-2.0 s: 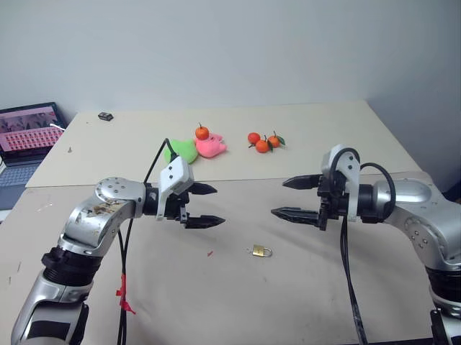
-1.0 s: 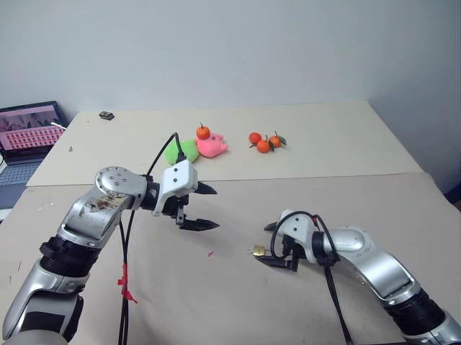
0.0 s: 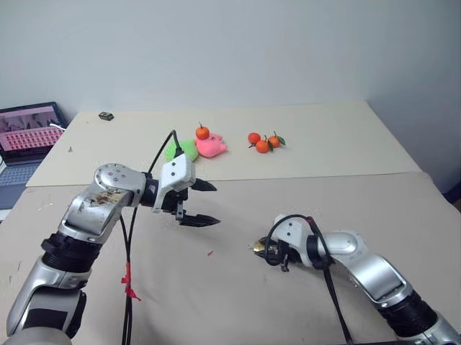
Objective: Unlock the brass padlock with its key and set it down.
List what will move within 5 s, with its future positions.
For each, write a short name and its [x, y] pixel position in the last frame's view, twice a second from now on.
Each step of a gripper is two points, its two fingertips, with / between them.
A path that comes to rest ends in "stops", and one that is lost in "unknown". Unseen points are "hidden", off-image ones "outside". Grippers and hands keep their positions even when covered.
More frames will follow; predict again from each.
brass padlock: [262, 248] [260, 213] [258, 199] [257, 196] stops
small silver key: [251, 247] [247, 212] [244, 199] [242, 196] stops
left gripper: [217, 190]/[220, 221] [223, 194]/[232, 209] [229, 193]/[237, 198] [234, 195]/[240, 199] [239, 195]/[243, 198] [238, 194]/[241, 196] [240, 194]/[243, 196] [241, 194]/[243, 196] [250, 216]/[251, 219] [238, 203]/[243, 210] [243, 193]/[250, 199]
right gripper: [258, 241]/[254, 252] [254, 205]/[251, 218] [251, 191]/[249, 206] [250, 188]/[248, 203] stops

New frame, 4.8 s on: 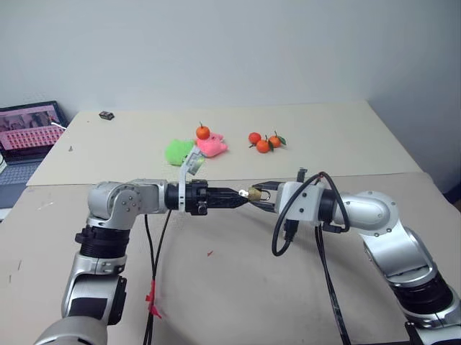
left gripper: [241, 194]/[249, 201] [246, 191]/[252, 196] [246, 191]/[251, 195] [247, 192]/[250, 194] [248, 192]/[250, 194] [248, 192]/[250, 194] [249, 195]/[251, 197] [255, 193]/[256, 195] [246, 179]/[257, 192] [248, 184]/[259, 190] [252, 184]/[262, 189]

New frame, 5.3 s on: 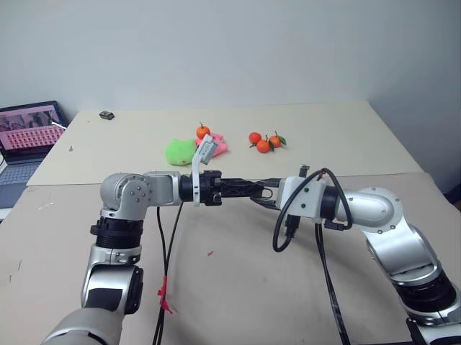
brass padlock: [261, 192] [262, 192] [263, 193] [251, 191] [251, 189] [256, 193] [257, 194] [256, 194] [250, 195] [243, 207] [249, 223]
small silver key: [248, 190] [248, 191] [249, 191] [238, 190] [238, 188] [243, 191] [244, 191] [243, 191] [237, 191] [230, 204] [237, 220]
left gripper: [255, 183]/[264, 188] [257, 189]/[263, 192] [258, 190]/[264, 194] [249, 189]/[254, 193] [249, 187]/[254, 190] [254, 191]/[259, 195] [255, 191]/[260, 194] [254, 190]/[259, 193] [249, 190]/[254, 194] [241, 203]/[246, 206] [248, 220]/[253, 220]
right gripper: [254, 183]/[250, 198] [253, 183]/[250, 199] [254, 184]/[251, 200] [272, 163]/[262, 192] [264, 188]/[264, 190] [263, 188]/[261, 191] [260, 193]/[259, 197] [258, 199]/[256, 203] [268, 208]/[266, 212] [276, 194]/[271, 220] [270, 196]/[262, 234]

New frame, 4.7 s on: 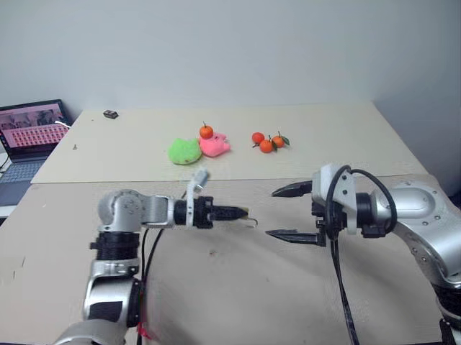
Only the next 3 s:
brass padlock: [245, 216] [252, 228] [252, 232] [253, 225] [251, 238] [241, 238] [251, 240]
small silver key: [232, 213] [240, 225] [240, 229] [241, 223] [240, 236] [230, 239] [241, 240]
left gripper: [243, 211]/[249, 213] [251, 225]/[256, 225] [251, 230]/[256, 228] [253, 224]/[258, 222] [249, 238]/[256, 236] [186, 222]/[202, 213] [205, 174]/[221, 193]
right gripper: [271, 195]/[265, 232] [269, 197]/[260, 235] [266, 195]/[257, 233] [262, 192]/[253, 229] [267, 189]/[257, 226] [260, 191]/[251, 228] [292, 185]/[284, 216]

